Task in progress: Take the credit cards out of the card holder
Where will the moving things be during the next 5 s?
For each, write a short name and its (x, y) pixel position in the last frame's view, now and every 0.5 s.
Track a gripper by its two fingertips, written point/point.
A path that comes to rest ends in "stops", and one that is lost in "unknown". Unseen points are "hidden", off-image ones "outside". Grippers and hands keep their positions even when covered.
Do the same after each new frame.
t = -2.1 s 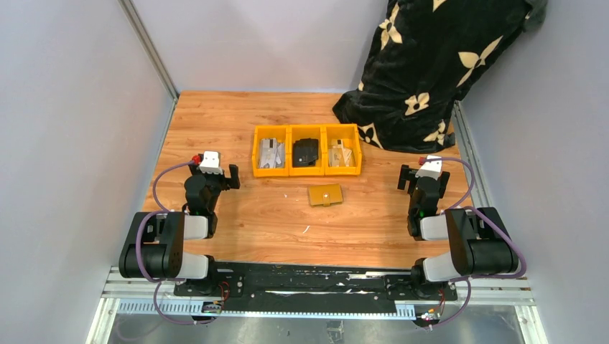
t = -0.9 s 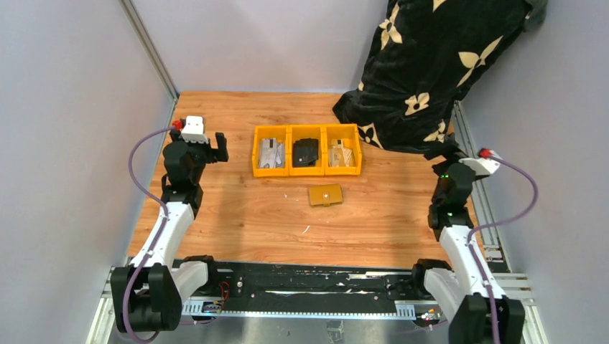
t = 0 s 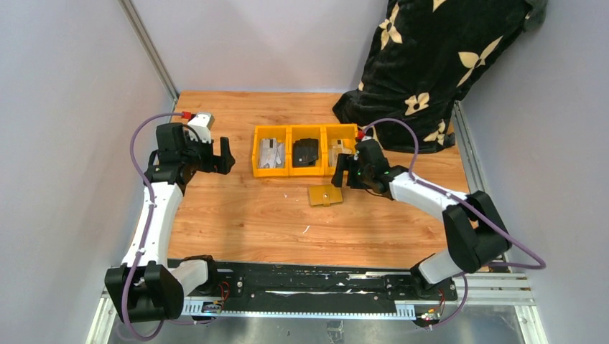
yellow card holder: (325, 195) (324, 195) (315, 198) (304, 204) (292, 203) (283, 198) (282, 198) (279, 191) (269, 172) (265, 168) (266, 168)
robot's left gripper: (208, 155)/(233, 160) (214, 158)/(238, 166) (225, 162)/(248, 173) (251, 179)/(267, 195) (267, 190)/(279, 208) (273, 198)/(277, 207) (274, 201)/(276, 208) (274, 200)/(275, 205) (260, 176)/(264, 179) stops
robot's right gripper: (333, 180)/(354, 182) (326, 188)/(341, 188) (323, 190)/(325, 190) (313, 194)/(313, 194) (293, 190)/(293, 190) (283, 186)/(283, 186) (285, 183)/(285, 183) (284, 177)/(289, 171) (281, 174)/(301, 168) (263, 174)/(281, 170) (269, 170)/(272, 170)

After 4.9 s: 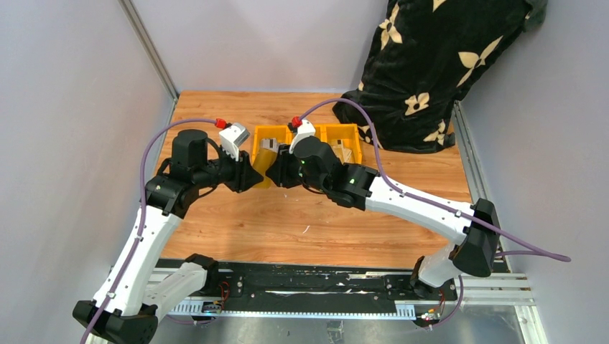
yellow card holder: (265, 167) (268, 169) (272, 172) (275, 178) (276, 179) (266, 178) (263, 190) (255, 207) (251, 219) (255, 216) (264, 206)
robot's left gripper: (258, 174)/(263, 177) (259, 175)/(264, 178) (264, 178)/(268, 182) (269, 187)/(270, 192) (263, 175)/(272, 192) (255, 180)/(267, 203) (248, 180)/(259, 201) (243, 190)/(252, 216) (250, 207)/(253, 223) (255, 213)/(255, 213) (261, 189)/(261, 189)
robot's right gripper: (267, 171)/(272, 170) (279, 171)/(279, 171) (284, 175)/(302, 169) (283, 191)/(291, 183) (286, 186)/(286, 186) (284, 186)/(284, 186) (274, 201)/(274, 201) (271, 212)/(271, 212) (267, 224)/(267, 224) (261, 224)/(268, 198) (290, 213)/(298, 182)

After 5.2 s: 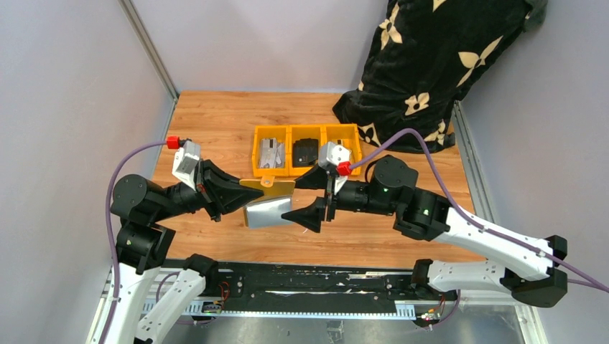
robot's left gripper: (263, 189)/(263, 189) (265, 194)/(265, 205) (268, 205)/(268, 206) (267, 207)/(267, 207) (268, 193)/(268, 193) (267, 186)/(267, 186) (268, 181)/(268, 182) (267, 184)/(267, 184) (269, 186)/(268, 189) (249, 181)/(252, 220) (252, 194)/(255, 218)
robot's right gripper: (281, 212)/(287, 184) (281, 200)/(281, 200) (272, 205)/(272, 205) (277, 212)/(277, 212) (288, 239)/(284, 222) (291, 229)/(289, 219) (289, 211)/(290, 205) (277, 199)/(278, 190) (274, 194)/(274, 194) (278, 191)/(278, 191) (271, 192)/(271, 192)

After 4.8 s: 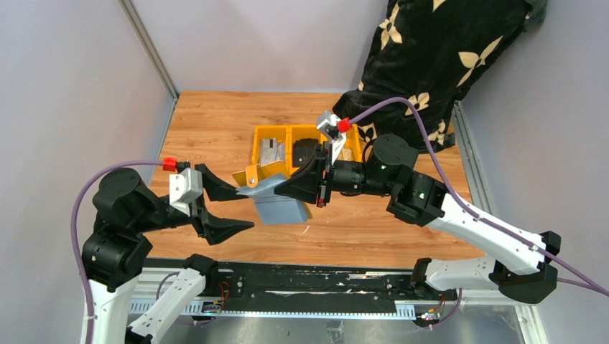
yellow card holder: (276, 195) (275, 198) (273, 201) (269, 206) (269, 203) (271, 198) (273, 197) (275, 194) (279, 185) (284, 176) (286, 181)
robot's left gripper: (250, 192)/(255, 221) (255, 198)/(257, 211) (250, 185)/(257, 218) (234, 177)/(249, 215) (257, 201)/(257, 202) (262, 195)/(262, 195) (261, 197)/(261, 197) (261, 195)/(261, 195) (266, 186)/(266, 186) (275, 173)/(275, 173) (277, 178)/(277, 178)
robot's right gripper: (274, 189)/(274, 189) (270, 198)/(270, 198) (269, 196)/(269, 196) (270, 204)/(270, 204) (268, 204)/(268, 202) (295, 237)/(290, 215) (299, 229)/(296, 216) (298, 228)/(296, 214) (296, 211)/(297, 205) (291, 192)/(294, 181) (287, 179)/(288, 170)

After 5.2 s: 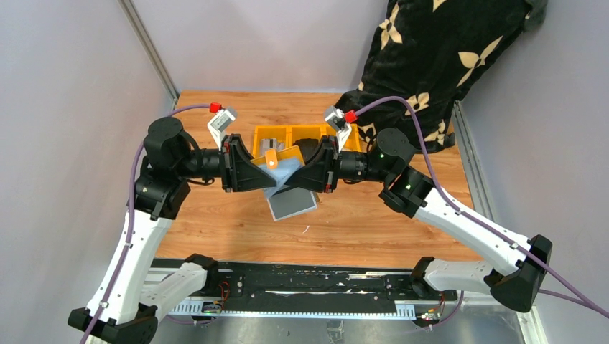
yellow card holder: (286, 183) (289, 179) (286, 181) (284, 185) (283, 192) (281, 199) (278, 191) (277, 178) (271, 167) stops
robot's left gripper: (276, 179)/(276, 182) (262, 173)/(265, 201) (266, 168)/(269, 179) (262, 166)/(270, 185) (271, 176)/(271, 176) (270, 193)/(270, 194) (263, 181)/(272, 206) (261, 172)/(270, 188) (266, 181)/(266, 196) (264, 172)/(265, 175) (261, 171)/(263, 174)
robot's right gripper: (284, 178)/(284, 176) (288, 174)/(288, 173) (285, 176)/(285, 175) (285, 181)/(285, 181) (280, 185)/(281, 180) (282, 194)/(282, 192) (280, 181)/(280, 181) (285, 176)/(285, 176) (285, 161)/(285, 161) (284, 162)/(284, 162) (280, 159)/(281, 155)

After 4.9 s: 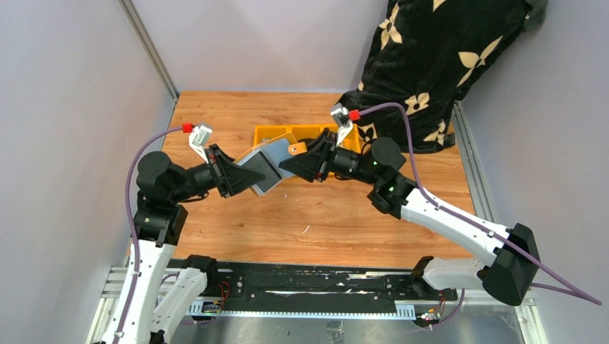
yellow card holder: (268, 164) (270, 172) (274, 178) (275, 170) (276, 166) (276, 165) (272, 164) (271, 167) (271, 167) (271, 169) (271, 174)
robot's left gripper: (263, 171)/(264, 173) (259, 178)/(261, 180) (260, 179)/(265, 195) (260, 172)/(265, 186) (266, 172)/(266, 180) (265, 173)/(265, 176) (260, 170)/(262, 173) (262, 176)/(264, 178) (262, 175)/(264, 177) (263, 175)/(265, 177) (268, 182)/(268, 189)
robot's right gripper: (279, 163)/(281, 158) (279, 168)/(279, 167) (285, 171)/(285, 171) (291, 163)/(291, 163) (291, 161)/(291, 161) (294, 162)/(293, 156) (314, 143)/(317, 134) (280, 170)/(282, 164) (274, 176)/(275, 173) (270, 174)/(270, 173) (267, 180)/(267, 180)

